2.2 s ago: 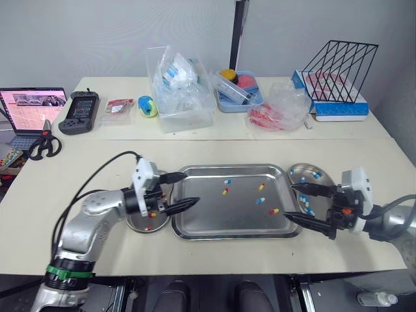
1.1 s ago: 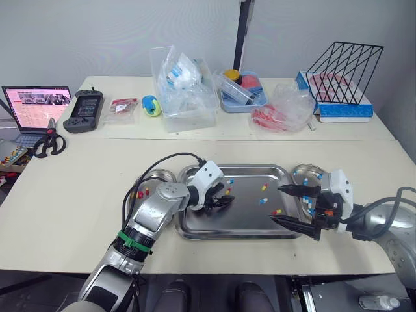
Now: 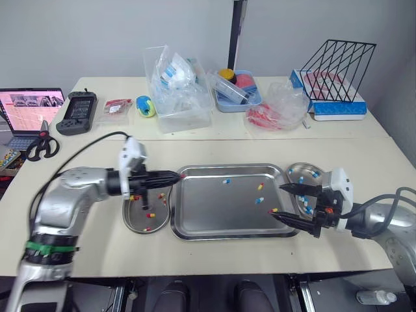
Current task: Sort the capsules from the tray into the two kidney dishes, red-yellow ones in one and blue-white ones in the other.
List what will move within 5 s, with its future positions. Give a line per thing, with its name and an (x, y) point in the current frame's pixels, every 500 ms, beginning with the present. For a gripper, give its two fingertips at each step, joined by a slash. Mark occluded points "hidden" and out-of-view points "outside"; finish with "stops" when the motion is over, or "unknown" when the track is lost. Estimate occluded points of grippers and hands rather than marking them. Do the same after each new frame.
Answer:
red-yellow capsule: (182, 175) (151, 189) (151, 198) (160, 202) (163, 204) (163, 204) (163, 204) (163, 204) (163, 204) (160, 205) (158, 206)
left gripper: (181, 174)/(181, 177) (151, 188)/(151, 191) (129, 189)/(135, 196) (104, 182)/(119, 195) (86, 189)/(106, 202) (86, 191)/(107, 204) (92, 190)/(112, 204) (114, 189)/(131, 207) (144, 189)/(156, 211) (149, 193)/(161, 216) (150, 196)/(161, 220)
right gripper: (279, 187)/(269, 213) (278, 183)/(269, 210) (301, 182)/(288, 206) (337, 181)/(318, 200) (371, 190)/(346, 203) (376, 192)/(351, 204) (373, 191)/(348, 203) (321, 184)/(303, 200) (244, 173)/(237, 196) (227, 173)/(224, 191) (221, 178)/(220, 190)

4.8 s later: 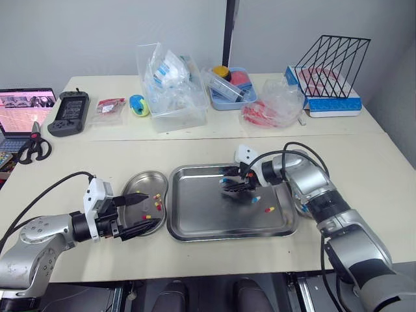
blue-white capsule: (223, 181) (220, 184) (226, 181) (269, 167) (312, 184) hidden hidden (318, 205) stops
left gripper: (150, 196)/(161, 219) (150, 197)/(161, 220) (150, 196)/(161, 220) (150, 193)/(162, 217) (151, 192)/(162, 215) (151, 192)/(162, 215) (113, 192)/(130, 210) (74, 192)/(97, 205) (70, 193)/(93, 205) (79, 189)/(101, 202) (137, 177)/(153, 199)
right gripper: (223, 174)/(222, 189) (219, 181)/(218, 190) (226, 180)/(226, 184) (268, 166)/(268, 170) (315, 185)/(310, 189) (324, 187)/(307, 198) (357, 197)/(337, 207) (391, 207)/(366, 217) (392, 206)/(366, 216) (385, 203)/(360, 212) (333, 177)/(317, 197)

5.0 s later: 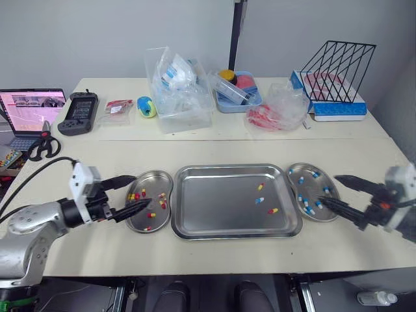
blue-white capsule: (260, 200) (260, 200) (260, 200) (260, 200) (259, 200) (257, 199) (295, 177) (322, 185) (309, 194) stops
left gripper: (137, 177)/(153, 199) (169, 188)/(179, 214) (177, 191)/(186, 219) (176, 193)/(186, 221) (177, 193)/(187, 221) (176, 194)/(186, 221) (174, 192)/(185, 218) (176, 191)/(185, 218) (165, 185)/(175, 211) (108, 186)/(125, 204) (73, 191)/(96, 203)
right gripper: (333, 177)/(317, 197) (274, 183)/(268, 207) (260, 192)/(257, 208) (259, 194)/(257, 205) (258, 196)/(256, 203) (257, 197)/(255, 201) (294, 175)/(293, 179) (322, 183)/(320, 187) (334, 178)/(319, 193) (365, 187)/(342, 202) (384, 199)/(358, 210)

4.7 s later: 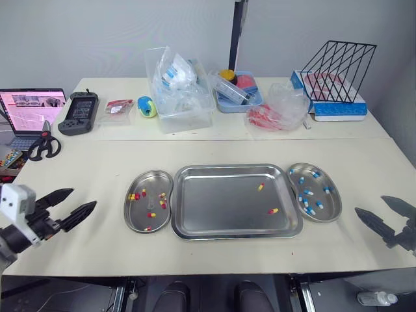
red-yellow capsule: (274, 211) (274, 211) (274, 211) (274, 211) (274, 211) (275, 211) (277, 212) hidden hidden (245, 182) (172, 177)
left gripper: (74, 189)/(97, 201) (72, 192)/(95, 204) (77, 192)/(99, 205) (135, 179)/(150, 197) (216, 177)/(225, 203) (261, 195)/(270, 220) (270, 203)/(282, 224) (277, 206)/(284, 216) (273, 198)/(274, 201) (245, 180)/(245, 183) (173, 175)/(173, 178)
right gripper: (380, 196)/(354, 208) (387, 201)/(360, 211) (388, 202)/(361, 212) (351, 191)/(331, 209) (312, 191)/(300, 216) (306, 195)/(296, 221) (307, 194)/(296, 219) (308, 193)/(296, 218) (308, 191)/(296, 215) (307, 188)/(295, 211) (305, 183)/(293, 206)

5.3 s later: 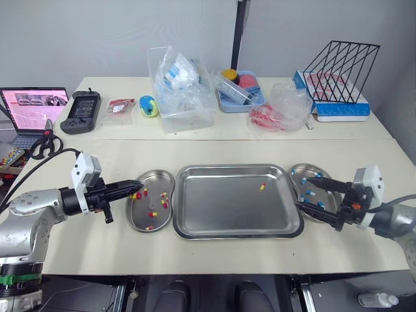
red-yellow capsule: (141, 185) (148, 206) (147, 211) (145, 215) (144, 219) (144, 219) (144, 219) hidden hidden (148, 217) (148, 217)
left gripper: (142, 183)/(143, 186) (146, 194)/(150, 201) (121, 192)/(131, 200) (96, 189)/(113, 199) (77, 186)/(99, 197) (85, 184)/(107, 196) (146, 168)/(160, 188) (217, 171)/(228, 195) (251, 179)/(259, 197) (260, 180)/(264, 188) (263, 177)/(264, 181)
right gripper: (306, 179)/(293, 203) (304, 176)/(292, 200) (333, 185)/(315, 204) (362, 195)/(339, 208) (384, 201)/(356, 210) (378, 194)/(351, 205) (326, 185)/(310, 207) (294, 185)/(286, 211) (291, 188)/(283, 213) stops

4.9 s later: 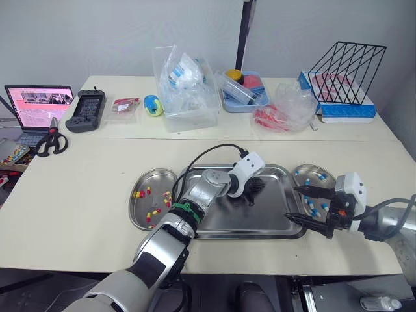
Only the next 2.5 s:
red-yellow capsule: hidden (240, 169) (161, 188) (151, 200) (154, 200) (158, 201)
left gripper: (265, 182)/(265, 185) (240, 167)/(240, 171) (161, 187)/(161, 190) (145, 198)/(147, 201) (120, 195)/(127, 204) (96, 192)/(108, 206)
right gripper: (292, 189)/(283, 214) (294, 186)/(285, 210) (293, 182)/(283, 206) (300, 182)/(288, 204) (325, 183)/(313, 204) (351, 184)/(337, 205)

